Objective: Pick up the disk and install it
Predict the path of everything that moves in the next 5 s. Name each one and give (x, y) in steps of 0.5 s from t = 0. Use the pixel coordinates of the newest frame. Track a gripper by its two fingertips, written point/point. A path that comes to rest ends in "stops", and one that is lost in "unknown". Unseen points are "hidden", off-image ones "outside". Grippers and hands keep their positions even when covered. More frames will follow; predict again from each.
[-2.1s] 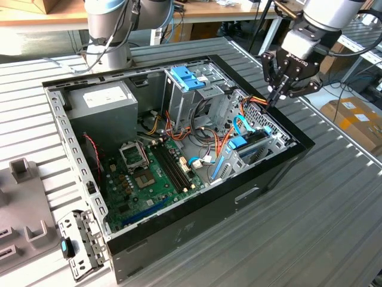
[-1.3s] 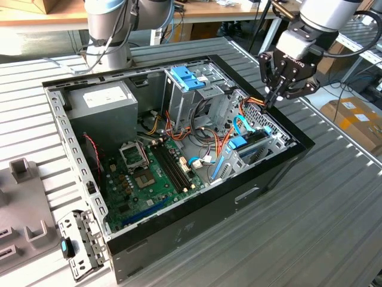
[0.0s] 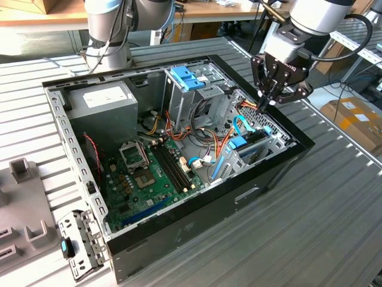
black SATA power connector with coloured wires: (260, 110) (260, 111) (260, 111) (260, 112) (261, 114) (261, 114) (261, 114) (260, 117) (259, 118) (258, 121) (258, 123)
gripper: (261, 106)/(264, 108) (261, 107)/(264, 109) (262, 107)/(264, 109) (263, 108)/(266, 110) (264, 109)/(266, 111) (264, 109)/(266, 111) (263, 110)/(265, 112) (264, 112)/(266, 114) (263, 114)/(265, 116) (261, 116)/(264, 118) (262, 118)/(264, 120)

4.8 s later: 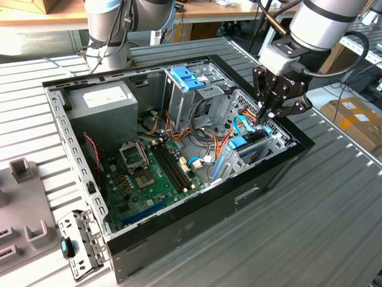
black SATA power connector with coloured wires: (258, 122) (258, 124) (258, 126) (258, 127) stops
gripper: (261, 117)/(264, 120) (262, 119)/(264, 121) (262, 120)/(265, 122) (262, 121)/(265, 123) (262, 122)/(264, 124) (261, 123)/(263, 125) stops

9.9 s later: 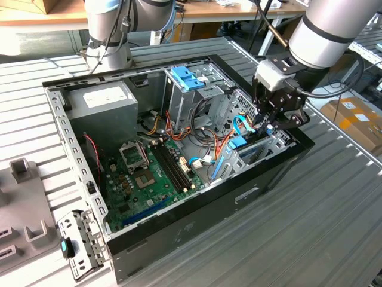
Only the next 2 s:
gripper: (258, 124)/(264, 131) (260, 120)/(267, 127) (263, 115)/(269, 122) stops

